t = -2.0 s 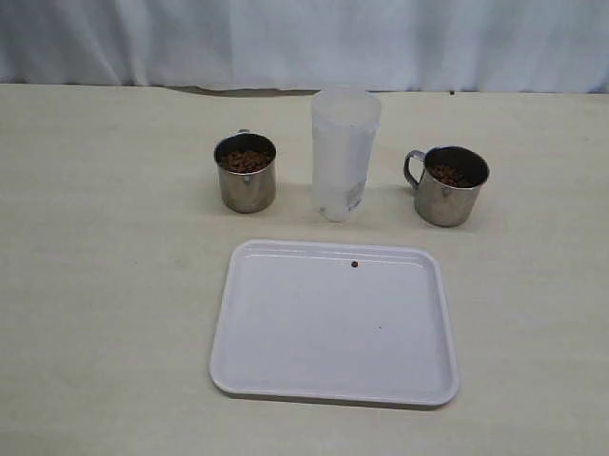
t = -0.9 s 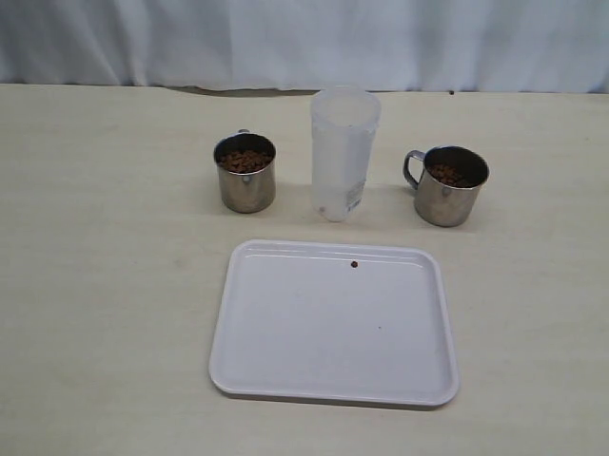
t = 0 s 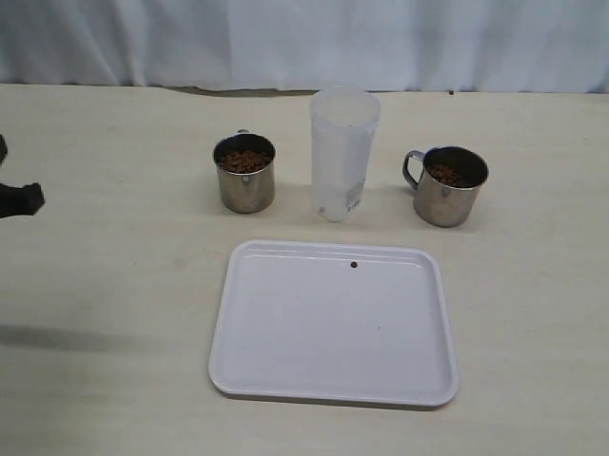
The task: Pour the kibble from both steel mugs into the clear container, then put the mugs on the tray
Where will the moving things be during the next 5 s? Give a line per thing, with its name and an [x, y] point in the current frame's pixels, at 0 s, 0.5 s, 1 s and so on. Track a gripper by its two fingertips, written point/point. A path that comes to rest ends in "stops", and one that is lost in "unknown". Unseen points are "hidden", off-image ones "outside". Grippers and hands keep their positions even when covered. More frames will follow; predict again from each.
robot's left gripper: [7, 140]/[7, 140] [112, 189]/[112, 189] [167, 192]/[167, 192] [169, 187]/[195, 219] [208, 159]/[238, 190] [224, 159]/[251, 191] [234, 155]/[260, 187] [236, 145]/[262, 177] [257, 153]/[281, 184] [265, 156]/[290, 188] [263, 162]/[288, 191]

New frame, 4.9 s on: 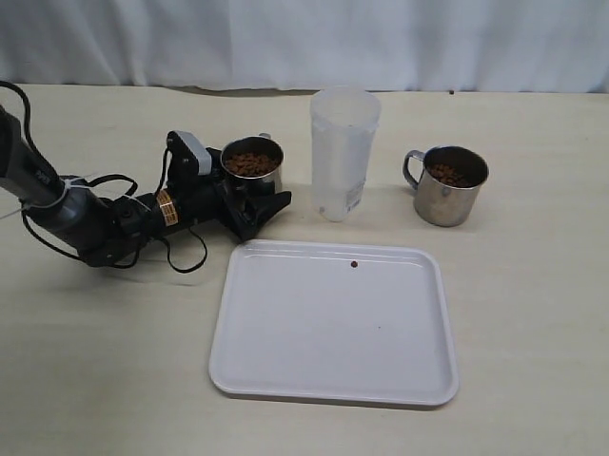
steel mug: [253, 175] [247, 169] [226, 137] [247, 59] [272, 44] [282, 52] [288, 49] [294, 46] [295, 54] [294, 53] [290, 49]
robot's left gripper: [263, 162]/[289, 192] [264, 163]/[285, 188] [230, 118]/[249, 140] [223, 3]/[252, 38] [286, 45]/[312, 92] [282, 36]/[304, 85] [279, 44]/[298, 93] [292, 24]/[310, 76] [302, 41]/[311, 95] [298, 35]/[306, 88] [293, 28]/[299, 83]

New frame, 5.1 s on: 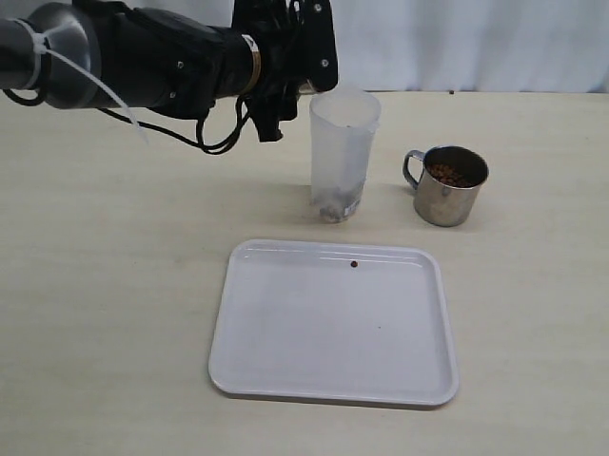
steel mug: [289, 48] [294, 37] [300, 39] [303, 40] [306, 48] [312, 52] [317, 56] [318, 56] [320, 57] [324, 56] [328, 55]
robot's left gripper: [293, 27]/[298, 82] [299, 11]/[304, 67] [302, 9]/[304, 66] [304, 7]/[302, 64] [308, 19]/[304, 74] [313, 19]/[306, 74] [316, 19]/[304, 73] [316, 19]/[303, 73] [322, 21]/[305, 73] [325, 21]/[305, 73] [326, 17]/[304, 67]

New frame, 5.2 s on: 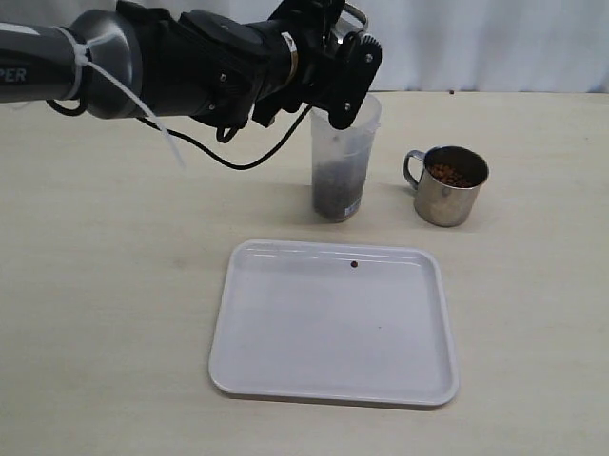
steel mug: [330, 54] [334, 55] [338, 56] [341, 56] [345, 53] [348, 49] [352, 47] [354, 46] [348, 35] [335, 11] [162, 0]
robot's left gripper: [334, 13]/[312, 64] [341, 16]/[313, 64] [352, 23]/[321, 69] [354, 26]/[318, 66] [359, 19]/[320, 57] [368, 22]/[323, 53] [382, 33]/[332, 51] [380, 34]/[328, 46] [385, 20]/[332, 34] outside/[335, 37] outside/[192, 34]

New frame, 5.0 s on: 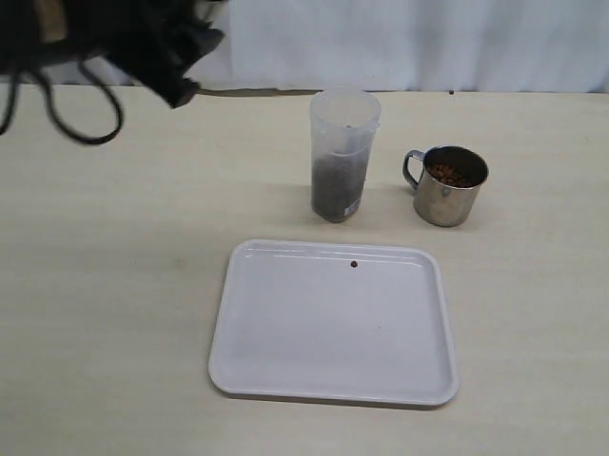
steel mug: [162, 0] [40, 157] [120, 207] [151, 200] [155, 207] [159, 214] stops
robot's left gripper: outside/[192, 34] [44, 133]/[97, 157] [128, 194]/[163, 217] [158, 187]/[188, 211] [157, 195]/[190, 224] [156, 195]/[187, 228] [123, 167]/[155, 203] [88, 74]/[88, 74] outside outside outside

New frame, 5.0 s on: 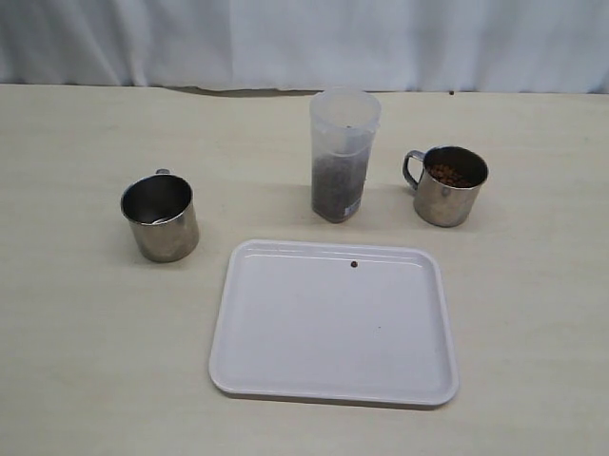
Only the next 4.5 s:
robot's right gripper: outside outside outside outside outside outside [505, 222]/[510, 222] [486, 250]/[494, 248] [454, 238]/[496, 227] [431, 228]/[474, 213]

